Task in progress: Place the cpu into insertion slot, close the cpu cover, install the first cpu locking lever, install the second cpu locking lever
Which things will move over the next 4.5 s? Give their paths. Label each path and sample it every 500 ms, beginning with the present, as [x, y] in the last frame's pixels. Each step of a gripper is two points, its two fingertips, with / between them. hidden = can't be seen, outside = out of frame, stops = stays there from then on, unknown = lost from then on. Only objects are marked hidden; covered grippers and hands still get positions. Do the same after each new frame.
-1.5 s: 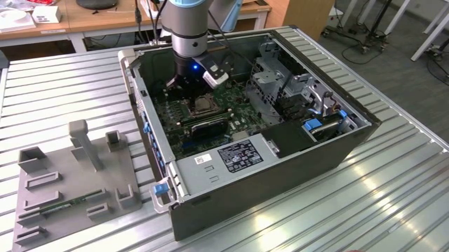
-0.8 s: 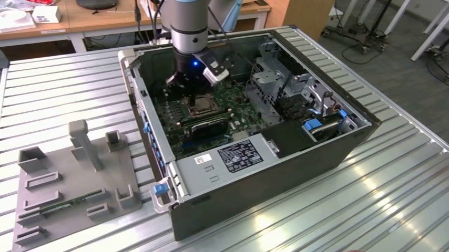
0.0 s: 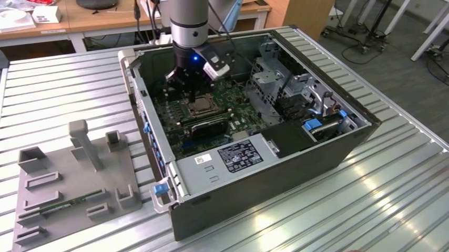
gripper: [193, 102]/[193, 102] [193, 100]/[193, 100] [193, 99]/[193, 99] [193, 99]/[193, 99] [195, 99]/[194, 99] [198, 98]/[198, 98] [202, 97]/[202, 97] stops

